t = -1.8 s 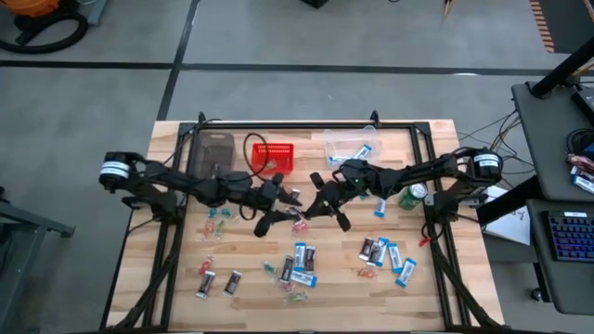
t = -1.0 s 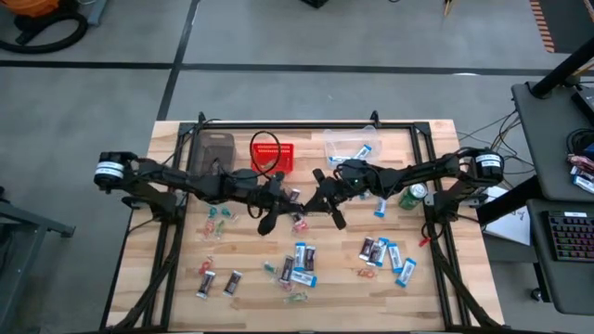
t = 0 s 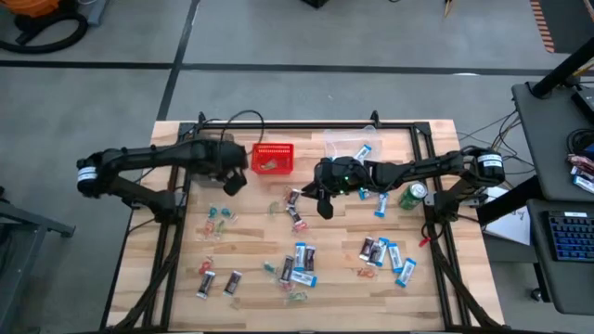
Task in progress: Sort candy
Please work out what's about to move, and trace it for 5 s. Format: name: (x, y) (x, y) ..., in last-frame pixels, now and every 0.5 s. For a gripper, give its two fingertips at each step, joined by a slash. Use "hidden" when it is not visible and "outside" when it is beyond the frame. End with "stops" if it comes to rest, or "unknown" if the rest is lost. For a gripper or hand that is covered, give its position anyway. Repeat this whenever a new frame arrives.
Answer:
green wrapped candy: (220, 229) (220, 229) (220, 229) (220, 229) (220, 229) hidden hidden hidden hidden (274, 187) (274, 172)
robot's left gripper: (222, 168)/(223, 169) (213, 158)/(213, 158) (209, 150)/(214, 155) (231, 169)/(236, 175) (227, 203)/(233, 209) (216, 223)/(225, 231) (216, 228)/(224, 234) (219, 231)/(221, 232) (246, 226)/(246, 226) (268, 203)/(268, 203) (270, 175)/(270, 175)
robot's right gripper: (302, 193)/(302, 190) (304, 193)/(305, 190) (306, 196)/(307, 191) (309, 196)/(309, 193) (309, 197)/(310, 192) (309, 197)/(310, 192) (310, 198)/(311, 193) (310, 198)/(311, 193) (311, 198)/(312, 193) (312, 200)/(313, 196) (313, 203)/(314, 198)

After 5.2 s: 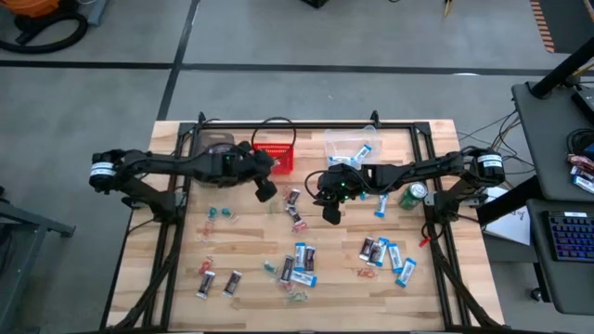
green wrapped candy: (275, 161) (271, 147) (271, 148) (270, 150) (270, 152) hidden hidden (278, 167) stops
dark brown candy bar: (367, 248) (367, 248) (367, 248) (367, 248) (367, 248) (367, 248) (367, 248) (367, 248) (367, 248) hidden (314, 235)
robot's left gripper: (268, 167)/(268, 167) (268, 152)/(268, 152) (265, 154)/(266, 155) (264, 153)/(267, 156) (263, 151)/(269, 158) (270, 164)/(275, 171) (279, 184)/(281, 193) (264, 185)/(265, 194) (260, 182)/(262, 191) (264, 183)/(265, 193) (276, 205)/(273, 215)
robot's right gripper: (314, 203)/(314, 199) (314, 204)/(314, 200) (313, 205)/(314, 200) (312, 204)/(313, 199) (314, 208)/(314, 204) (347, 220)/(349, 216) (374, 243)/(380, 238) (364, 244)/(375, 241) (358, 249)/(369, 246) (353, 240)/(354, 239) (304, 235)/(304, 234)

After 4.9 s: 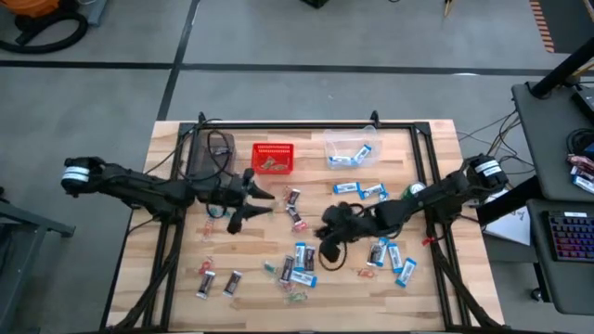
dark brown candy bar: (317, 234) (302, 241) (311, 248) (308, 244) (306, 237) (305, 235) (295, 224) hidden hidden hidden hidden
robot's left gripper: (274, 200)/(272, 210) (293, 223)/(289, 234) (312, 235)/(309, 246) (308, 249)/(302, 259) (315, 238)/(311, 249) (314, 240)/(314, 241) (296, 224)/(296, 224) (225, 174)/(225, 174) (216, 173)/(216, 174) (214, 173)/(220, 177) (244, 171)/(248, 178)
robot's right gripper: (314, 233)/(315, 232) (302, 243)/(302, 242) (309, 251)/(308, 250) (308, 245)/(307, 244) (304, 238)/(303, 237) (303, 238)/(300, 231) (304, 224)/(301, 211) (307, 217)/(305, 205) (308, 218)/(307, 207) stops

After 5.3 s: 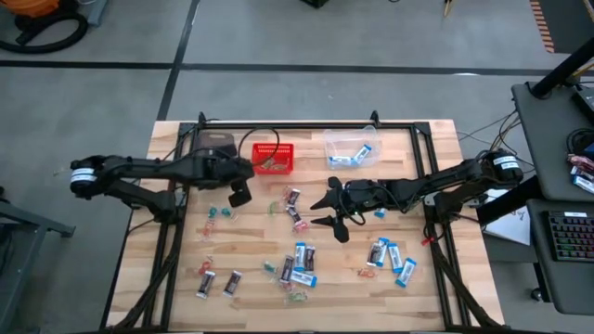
robot's left gripper: (246, 170)/(248, 177) (245, 164)/(247, 170) (245, 167)/(247, 173) (245, 167)/(247, 173) (246, 170)/(246, 172) (248, 171)/(248, 172) (227, 153)/(227, 154) (215, 155)/(221, 162) (261, 175)/(263, 182) (265, 184)/(266, 185) (260, 175)/(260, 175)

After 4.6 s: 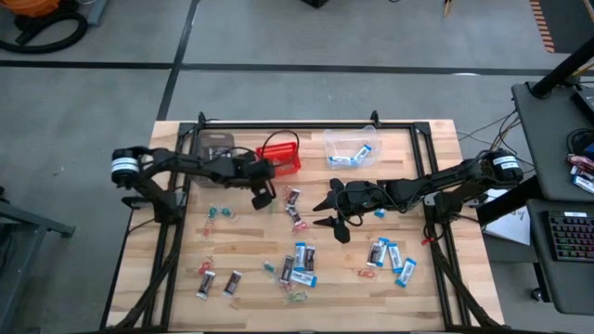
green wrapped candy: (274, 208) (274, 208) (274, 208) (274, 208) (274, 208) (274, 208) (274, 208) (274, 208) (274, 207) (271, 200) (268, 194)
robot's left gripper: (264, 181)/(264, 182) (260, 176)/(260, 176) (267, 196)/(267, 196) (269, 221)/(269, 221) (267, 221)/(267, 221) (269, 209)/(271, 216) (273, 204)/(277, 213) (273, 207)/(277, 215) (274, 212)/(274, 213) (268, 207)/(268, 207) (240, 180)/(240, 180)
robot's right gripper: (314, 222)/(313, 211) (314, 222)/(313, 211) (322, 225)/(324, 216) (345, 234)/(350, 226) (368, 230)/(375, 223) (368, 230)/(375, 223) (367, 229)/(374, 222) (366, 229)/(373, 222) stops

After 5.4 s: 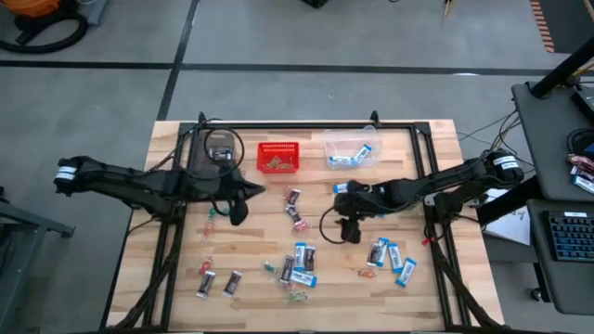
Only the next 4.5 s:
green wrapped candy: (265, 188) (274, 177) (280, 168) hidden hidden hidden hidden hidden hidden hidden
robot's left gripper: (264, 190)/(264, 190) (289, 201)/(289, 201) (275, 164)/(275, 164) (273, 160)/(274, 162) (278, 167)/(281, 171) (287, 175)/(289, 181) (287, 175)/(290, 180) (289, 174)/(291, 180) (291, 176)/(293, 182) (296, 183)/(298, 189)
robot's right gripper: (333, 221)/(335, 210) (304, 206)/(303, 192) (310, 189)/(312, 177) (314, 183)/(317, 172) (332, 207)/(336, 198) (372, 208)/(381, 202) (375, 213)/(382, 206) (368, 217)/(373, 211) (367, 219)/(371, 209) (365, 223)/(369, 215)

